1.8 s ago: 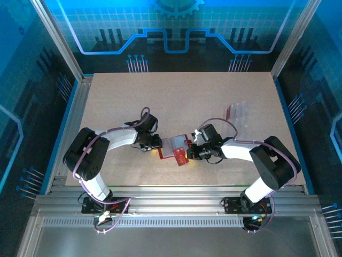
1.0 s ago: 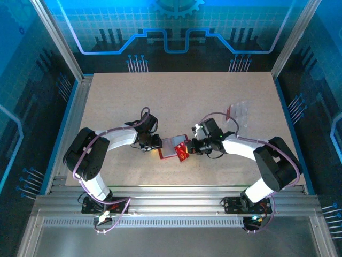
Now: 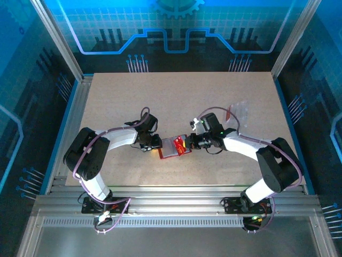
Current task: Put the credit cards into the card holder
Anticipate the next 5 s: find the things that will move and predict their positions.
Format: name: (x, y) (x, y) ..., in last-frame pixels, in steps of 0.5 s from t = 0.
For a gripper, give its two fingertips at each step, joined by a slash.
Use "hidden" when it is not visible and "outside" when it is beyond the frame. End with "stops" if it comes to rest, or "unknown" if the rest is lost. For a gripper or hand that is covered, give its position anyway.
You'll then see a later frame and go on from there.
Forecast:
robot's left gripper: (157, 148)/(160, 147) (157, 148)/(160, 147) (157, 148)/(160, 147) (157, 148)/(160, 147) (157, 148)/(160, 147) (157, 148)/(160, 147) (157, 148)/(160, 147) (157, 148)/(160, 147) (160, 144)/(161, 144) (165, 143)/(165, 143) (164, 144)/(164, 144)

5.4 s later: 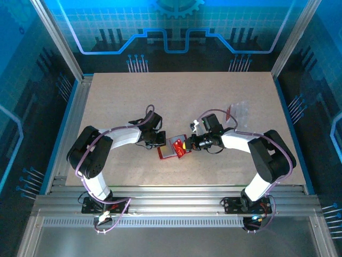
red credit card: (180, 148) (178, 147) (177, 147) (177, 146) (177, 146) (175, 146) (173, 147) (171, 148) (169, 148) (168, 149) (167, 149)
robot's left gripper: (163, 144)/(164, 144) (163, 144)/(164, 144) (163, 144)/(164, 144) (163, 144)/(164, 144) (163, 144)/(164, 144) (163, 144)/(164, 144) (163, 144)/(164, 144) (162, 145)/(163, 144) (159, 143)/(159, 143) (157, 150)/(157, 150) (158, 150)/(158, 150)
robot's right gripper: (184, 147)/(184, 147) (183, 146)/(183, 146) (182, 144)/(182, 144) (183, 145)/(183, 145) (182, 144)/(182, 144) (180, 145)/(180, 145) (178, 143)/(178, 143) (176, 148)/(176, 148) (175, 148)/(175, 148) (174, 149)/(175, 149) (171, 151)/(171, 151)

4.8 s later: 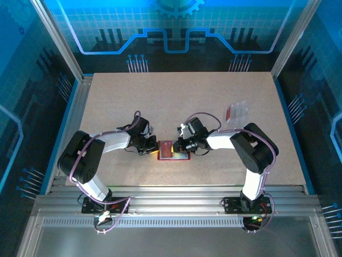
robot's right gripper: (173, 150)/(173, 150) (171, 149)/(174, 149) (179, 142)/(183, 141) (180, 146)/(185, 144) (182, 145)/(182, 145) (180, 144)/(184, 142) (179, 144)/(185, 142) (180, 144)/(181, 144) (174, 143)/(175, 143) (165, 146)/(171, 144) (166, 133)/(171, 132)

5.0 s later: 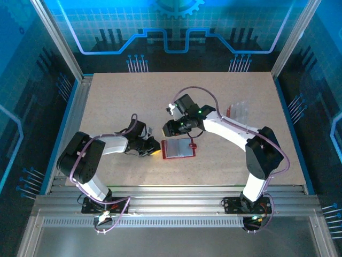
red credit card: (228, 113) (228, 113) (228, 113) (228, 113) (227, 113) (222, 115) (213, 119) (203, 124) (198, 126) stops
clear plastic card stand: (235, 121) (235, 121) (235, 121) (235, 121) (234, 121) (231, 122) (223, 126) (216, 130) (212, 131) stops
robot's left gripper: (158, 150)/(160, 150) (154, 152)/(156, 150) (153, 151)/(156, 149) (152, 151)/(156, 149) (152, 150)/(156, 148) (152, 150)/(156, 148) (153, 149)/(157, 147) (170, 135)/(170, 134) (185, 129)/(185, 129) (192, 127)/(193, 127) (194, 128)/(195, 127)
robot's right gripper: (165, 133)/(171, 132) (176, 143)/(178, 143) (216, 115)/(224, 115) (224, 113)/(231, 112) (225, 113)/(231, 113) (223, 114)/(224, 114) (204, 121)/(207, 121) (196, 125)/(200, 125) stops

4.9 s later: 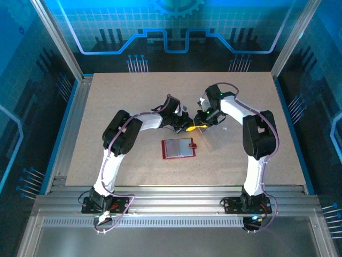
red credit card: (198, 126) (198, 126) (198, 126) (198, 125) (199, 124) (202, 122) (206, 120) (194, 125) (181, 133) (176, 138) (178, 140)
robot's left gripper: (194, 128)/(195, 127) (195, 127)/(196, 127) (195, 127)/(196, 127) (195, 127)/(196, 127) (196, 127)/(196, 127) (197, 126)/(197, 126) (192, 126)/(193, 125) (164, 135)/(172, 131) (147, 149)/(161, 145) (149, 151)/(163, 149) (152, 149)/(166, 147)
robot's right gripper: (195, 126)/(199, 126) (195, 125)/(198, 126) (194, 125)/(196, 126) (196, 125)/(196, 125) (199, 123)/(199, 123) (206, 122)/(206, 122) (210, 120)/(210, 120) (204, 122)/(204, 122) (182, 134)/(182, 134) (180, 139)/(180, 139) (184, 140)/(184, 140)

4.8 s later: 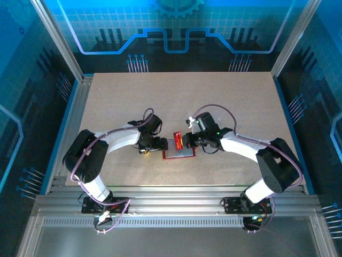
red credit card: (178, 141) (179, 140) (180, 139) (181, 138) (181, 138) (180, 138) (179, 139) (179, 143) (179, 146) (179, 148) (179, 150)
robot's left gripper: (149, 151)/(164, 149) (155, 144)/(164, 143) (163, 145)/(168, 144) (168, 145)/(170, 144) (170, 145)/(172, 144) (167, 145)/(169, 144) stops
robot's right gripper: (182, 141)/(182, 141) (185, 138)/(186, 138) (185, 138)/(185, 138) (185, 138)/(186, 138) (186, 138)/(186, 138) (184, 139)/(184, 139) (183, 139)/(183, 139) (184, 143)/(184, 143) (184, 150)/(184, 150) stops

